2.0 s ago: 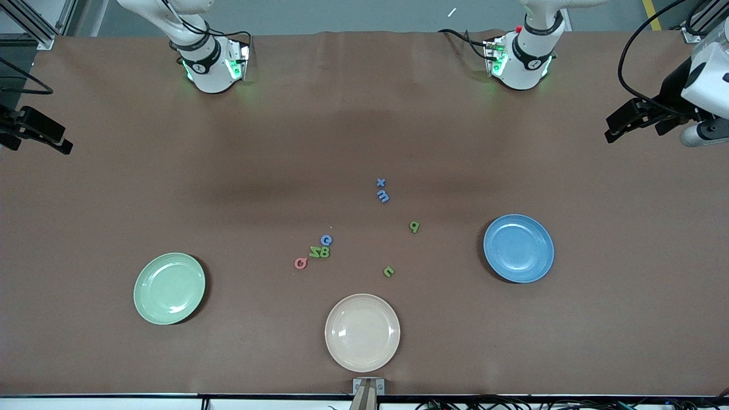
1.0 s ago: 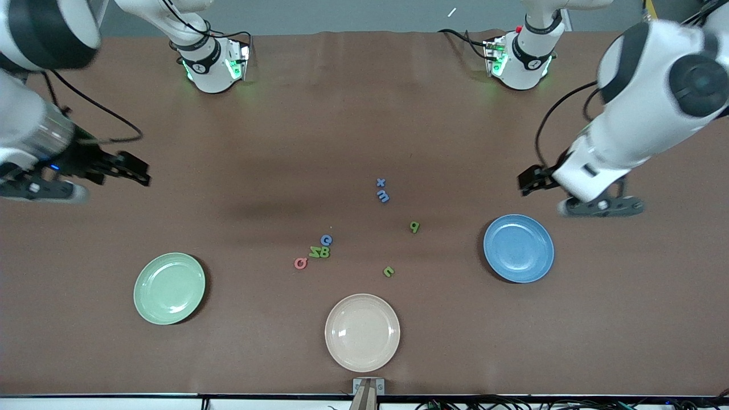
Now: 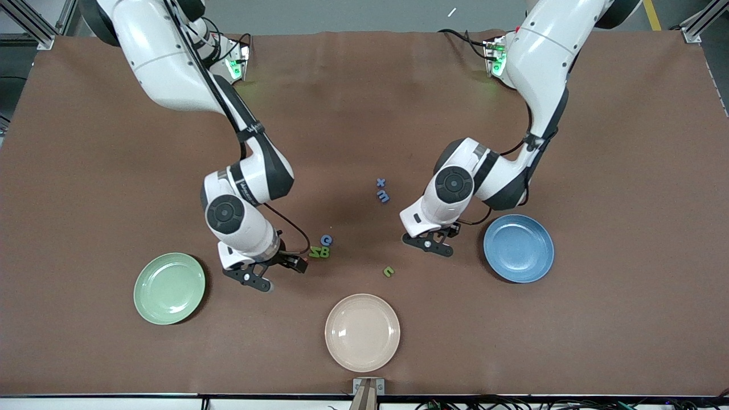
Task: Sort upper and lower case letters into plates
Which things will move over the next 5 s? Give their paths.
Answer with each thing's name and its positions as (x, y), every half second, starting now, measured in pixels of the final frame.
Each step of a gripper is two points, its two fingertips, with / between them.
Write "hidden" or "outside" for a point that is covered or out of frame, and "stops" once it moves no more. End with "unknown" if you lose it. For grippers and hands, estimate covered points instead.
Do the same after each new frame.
robot's left gripper: (414, 226)/(437, 234) (407, 226)/(425, 232) (412, 228)/(416, 230) (414, 229)/(415, 229) (415, 233)/(419, 234) (408, 227)/(418, 229) (404, 221)/(417, 225) (412, 228)/(420, 230) (497, 252)/(507, 252) (523, 250)/(542, 249) (454, 246)/(485, 242)
robot's right gripper: (271, 257)/(299, 269) (280, 259)/(306, 269) (287, 260)/(309, 269) (294, 262)/(306, 267) (280, 269)/(291, 273) (202, 291)/(215, 291) (166, 296)/(180, 294) (170, 296)/(201, 291) (258, 267)/(286, 273) (309, 244)/(334, 254) (316, 237)/(338, 246)

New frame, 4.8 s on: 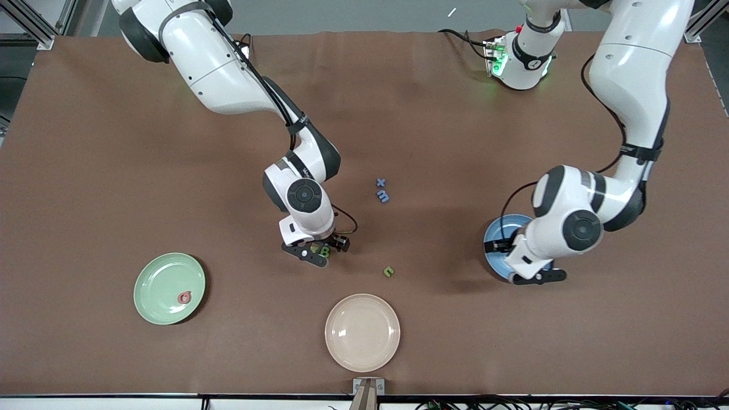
robot's left gripper: (492, 249)/(522, 246) (409, 250)/(440, 249) (395, 261)/(421, 271) (387, 265)/(408, 279) (372, 263)/(392, 278) (375, 266)/(388, 277) (385, 273)/(392, 278) (445, 274)/(453, 278) (498, 250)/(506, 252) (496, 244)/(518, 249) (425, 228)/(455, 224)
robot's right gripper: (315, 238)/(339, 248) (320, 238)/(334, 244) (320, 241)/(330, 245) (277, 255)/(287, 259) (178, 279)/(190, 279) (150, 286)/(174, 282) (195, 279)/(227, 281) (262, 262)/(294, 262) (295, 247)/(323, 260) (300, 242)/(314, 269) (298, 242)/(305, 272)

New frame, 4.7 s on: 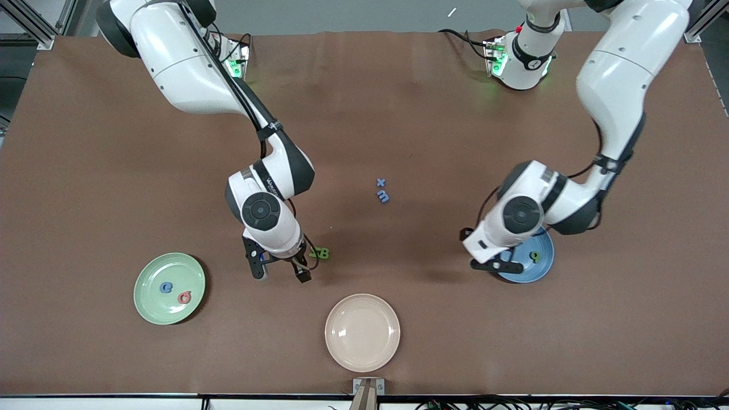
green letter N: (316, 252) (316, 252) (316, 252) (316, 252) hidden hidden hidden hidden hidden hidden (169, 278)
robot's left gripper: (470, 240)/(501, 243) (407, 218)/(431, 212) (368, 202)/(387, 194) (369, 204)/(387, 196) (372, 201)/(388, 193) (376, 200)/(383, 197) (393, 225)/(400, 221) (465, 256)/(474, 252) (521, 260)/(529, 257) (515, 261)/(524, 258) (498, 262)/(526, 254)
robot's right gripper: (296, 244)/(306, 273) (301, 239)/(303, 270) (310, 235)/(308, 265) (315, 238)/(313, 264) (317, 246)/(315, 259) (307, 255)/(306, 266) (276, 273)/(281, 283) (225, 273)/(234, 280) (168, 274)/(180, 277) (157, 280)/(182, 282) (222, 272)/(253, 279)

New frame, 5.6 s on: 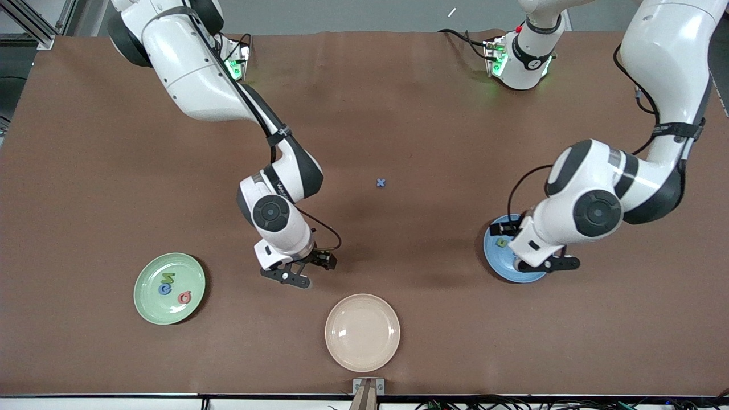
robot's left gripper: (496, 231)/(531, 228) (427, 203)/(458, 198) (389, 190)/(411, 189) (376, 185)/(394, 185) (372, 182)/(388, 182) (374, 181)/(386, 182) (377, 188)/(385, 187) (407, 219)/(416, 217) (490, 255)/(500, 254) (519, 242)/(528, 241) (521, 246)/(548, 243)
robot's right gripper: (298, 258)/(327, 266) (311, 256)/(338, 263) (319, 253)/(333, 256) (303, 258)/(312, 260) (195, 280)/(205, 280) (166, 282)/(181, 279) (136, 289)/(173, 284) (68, 255)/(113, 253) (28, 191)/(76, 194) (26, 162)/(74, 166) (31, 160)/(78, 164)

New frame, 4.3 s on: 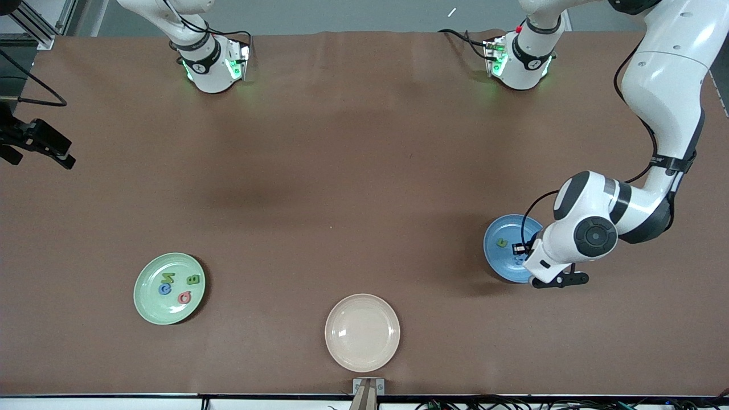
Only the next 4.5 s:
robot's left gripper: (523, 249)/(532, 248) (515, 240)/(535, 238) (570, 248)/(612, 242) (584, 214)/(631, 205) (583, 188)/(632, 180) (597, 182)/(648, 178) (626, 156)/(679, 155) (604, 145)/(653, 143) (597, 144)/(646, 142) (598, 143)/(647, 141)

